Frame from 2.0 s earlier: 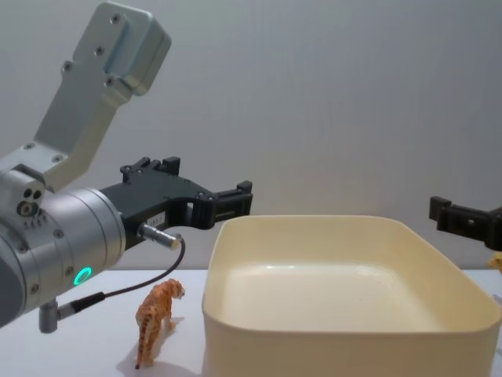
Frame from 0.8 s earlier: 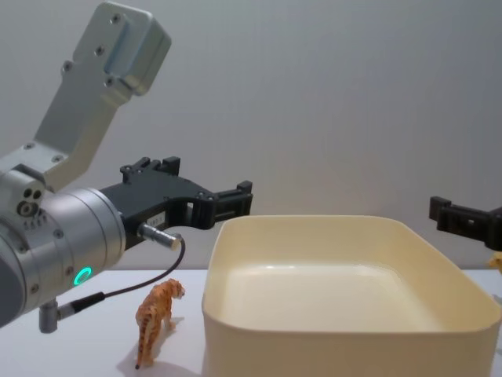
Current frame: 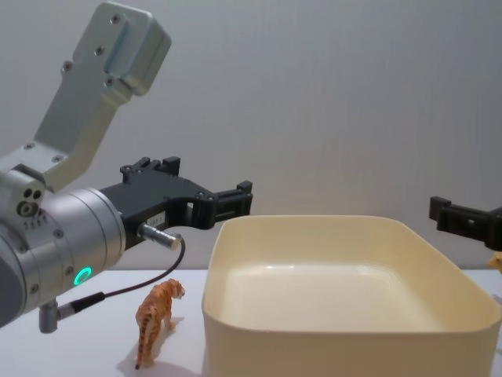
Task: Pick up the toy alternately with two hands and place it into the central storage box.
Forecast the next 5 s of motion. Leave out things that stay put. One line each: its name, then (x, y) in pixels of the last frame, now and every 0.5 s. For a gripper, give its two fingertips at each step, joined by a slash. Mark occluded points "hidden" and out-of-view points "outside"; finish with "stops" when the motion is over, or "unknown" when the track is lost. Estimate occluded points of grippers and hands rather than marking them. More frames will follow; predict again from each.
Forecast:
black toy panther: hidden hidden hidden hidden hidden hidden hidden hidden hidden (497, 193) (422, 203)
right gripper: (435, 207)/(500, 192) (438, 207)/(500, 192) (494, 229)/(500, 214) outside outside outside (496, 304)/(500, 287) (496, 301)/(500, 290) (497, 279)/(500, 271) (482, 191)/(500, 183) (411, 196)/(431, 187)

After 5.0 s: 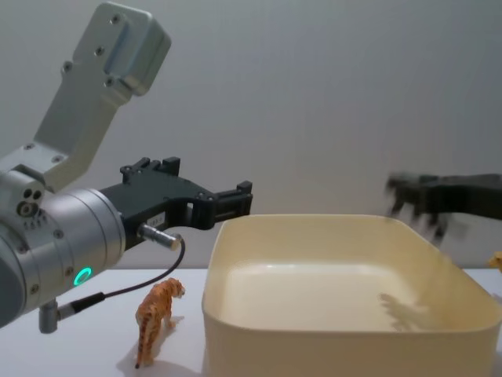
black toy panther: (422, 203) (361, 309) stops
yellow toy sheep: (500, 267) (500, 267) (500, 267) (500, 267) (500, 267) (500, 267) (500, 267) (500, 264) (499, 248) (492, 194) (429, 173)
right gripper: (411, 196)/(431, 187) (347, 196)/(398, 187) (419, 193)/(479, 183) outside outside outside (500, 293)/(500, 282) (496, 294)/(500, 285) (498, 273)/(500, 266) (481, 214)/(500, 209) (413, 190)/(431, 188)

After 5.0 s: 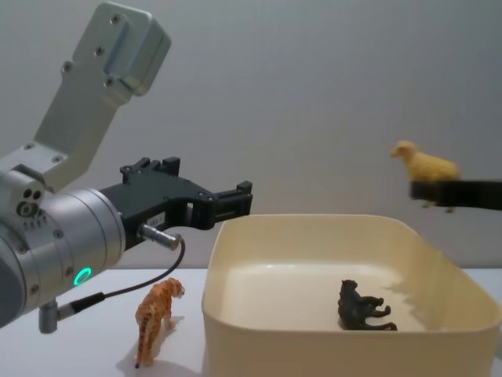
black toy panther: (361, 309) (351, 313) stops
yellow toy sheep: (429, 173) (344, 287) stops
left gripper: (173, 164)/(246, 189) (173, 164)/(246, 189) (172, 165)/(246, 190) (172, 165)/(246, 191) (140, 188)/(215, 213) (95, 229)/(171, 254) (85, 280)/(155, 308) (92, 296)/(158, 324) (100, 303)/(164, 328) (106, 293)/(170, 311) (113, 287)/(176, 299)
right gripper: (413, 190)/(431, 188) (339, 198)/(376, 193) (378, 180)/(420, 177) (417, 162)/(463, 160) (443, 151)/(489, 151) (458, 145)/(500, 149) (461, 144)/(500, 148) stops

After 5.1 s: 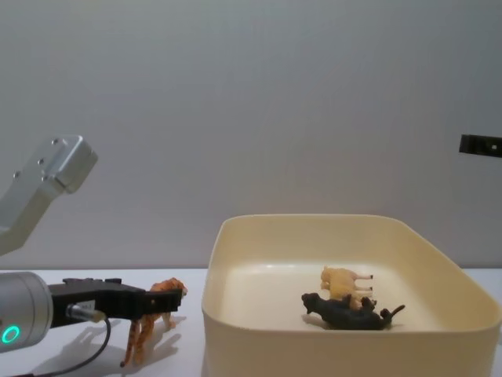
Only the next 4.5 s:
orange toy tiger: (154, 313) (154, 313) (154, 313) (150, 310) (147, 307) (144, 268) (154, 199) (186, 216) (222, 256) (259, 295)
left gripper: (115, 286)/(177, 298) (116, 285)/(179, 295) (115, 294)/(177, 306) (123, 297)/(169, 306) (131, 300)/(161, 307) (130, 263)/(157, 271) (141, 193)/(168, 204) (174, 176)/(203, 196) (212, 174)/(243, 204) (250, 172)/(283, 213)

